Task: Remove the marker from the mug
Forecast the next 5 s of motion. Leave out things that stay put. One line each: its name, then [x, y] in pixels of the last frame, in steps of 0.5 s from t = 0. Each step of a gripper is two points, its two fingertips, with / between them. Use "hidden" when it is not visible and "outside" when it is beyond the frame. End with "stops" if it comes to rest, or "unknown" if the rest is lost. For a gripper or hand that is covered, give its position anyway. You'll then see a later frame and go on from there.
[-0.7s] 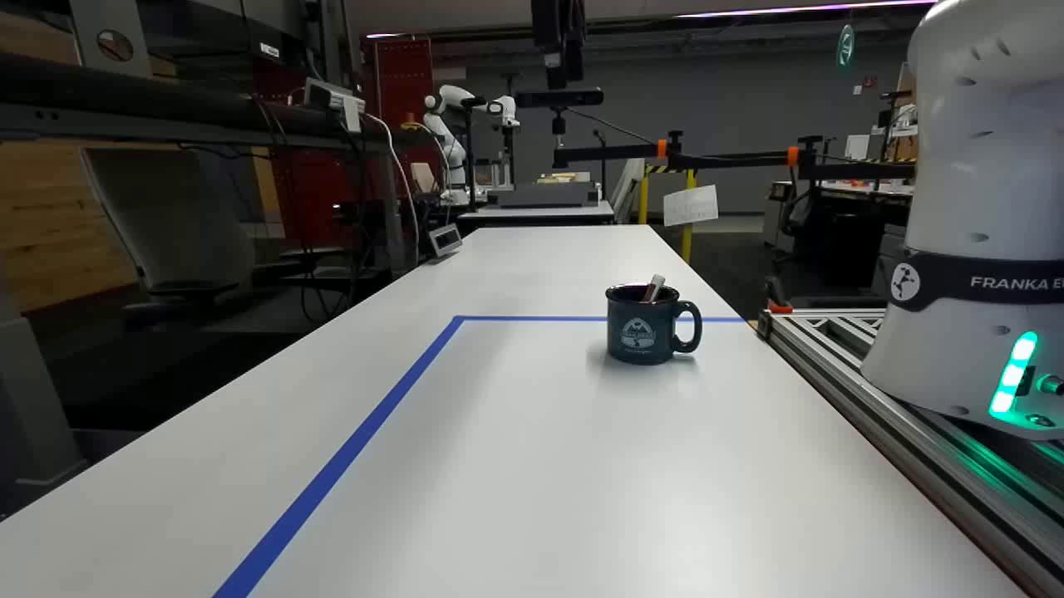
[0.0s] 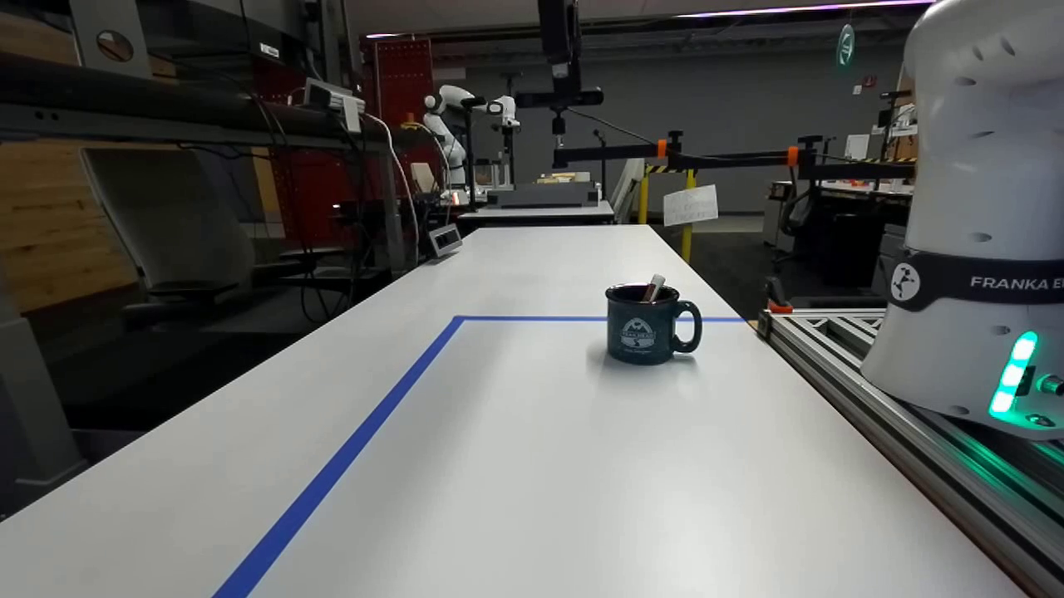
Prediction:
red-capped marker: [643, 306] [643, 306] [643, 306] [643, 306] [643, 306] [643, 306] [643, 306] [643, 306] [637, 297] [649, 259] [631, 250]
gripper: [573, 90]/[565, 99] [605, 156]/[630, 165] [630, 198]/[672, 204] [630, 210]/[673, 215] [620, 243]/[664, 250] [628, 270]/[654, 275] [638, 283]/[655, 286] [646, 292]/[657, 294] [642, 282]/[652, 283] [663, 237]/[673, 237] [657, 212]/[664, 214]

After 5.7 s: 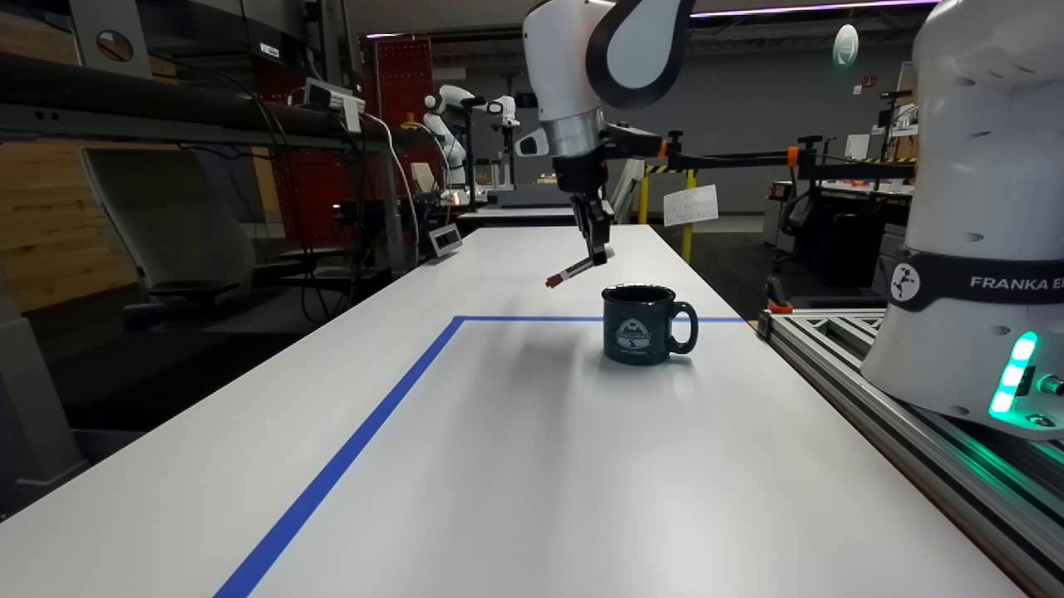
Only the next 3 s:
red-capped marker: [578, 267] [562, 300] [549, 313] [541, 321] stops
gripper: [595, 257]/[599, 262] [578, 292]/[582, 296] [564, 304]/[567, 308] [549, 299]/[558, 309] [535, 257]/[550, 271] [553, 211]/[552, 216] [565, 199]/[560, 203]

